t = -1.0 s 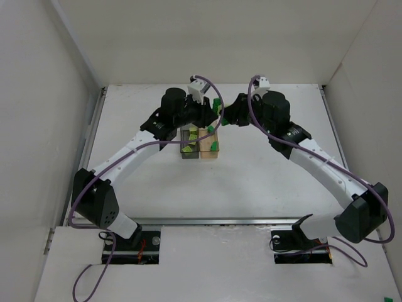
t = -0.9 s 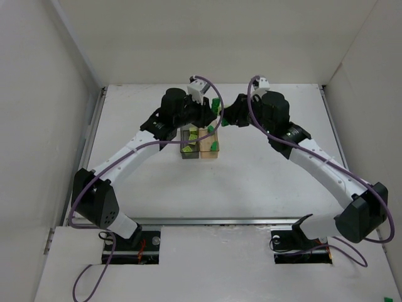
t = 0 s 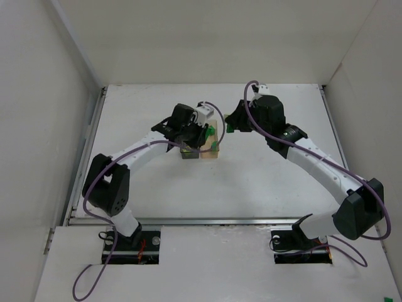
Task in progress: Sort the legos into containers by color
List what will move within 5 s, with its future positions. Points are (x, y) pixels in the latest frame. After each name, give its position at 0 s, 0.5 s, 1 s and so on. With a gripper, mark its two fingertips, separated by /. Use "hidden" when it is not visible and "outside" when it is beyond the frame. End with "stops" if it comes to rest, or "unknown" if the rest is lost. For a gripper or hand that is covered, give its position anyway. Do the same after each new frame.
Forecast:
dark green lego brick: (209, 133) (207, 145) stops
lime green lego brick: (228, 118) (230, 121) (226, 126) (217, 128) (213, 116) (212, 120) (211, 120) (211, 120) hidden (194, 130) (194, 130)
dark green lego brick: (231, 126) (232, 130) (230, 134) (222, 132) (218, 126) (217, 128) (217, 128) (218, 129) (223, 134) (216, 132) (207, 135)
robot's left gripper: (201, 140)/(204, 142) (197, 137)/(210, 144) (206, 121)/(211, 139) (216, 118)/(219, 142) (203, 107)/(209, 126) (209, 111)/(212, 124) (212, 112)/(215, 127) (212, 118)/(214, 126) (192, 121)/(194, 128) (184, 125)/(188, 132) (185, 126)/(189, 132)
robot's right gripper: (226, 119)/(233, 119) (229, 121)/(235, 122) (225, 133)/(230, 128) (216, 135)/(218, 128) (212, 120)/(215, 118) (212, 121)/(215, 121) (212, 123)/(215, 122) (212, 123)/(215, 123) (218, 130)/(220, 129) (212, 126)/(216, 127) (209, 123)/(219, 126)

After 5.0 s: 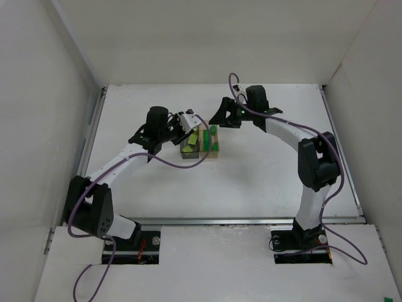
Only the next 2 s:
lime green lego brick: (194, 130) (192, 145) stops
robot's left gripper: (186, 126)/(189, 132) (179, 123)/(191, 138) (104, 117)/(126, 112) (84, 142)/(105, 131) (87, 143)/(109, 132)
robot's right gripper: (209, 123)/(219, 125) (213, 116)/(224, 117) (286, 95)/(308, 104) (304, 107)/(325, 119) (303, 106)/(324, 119)

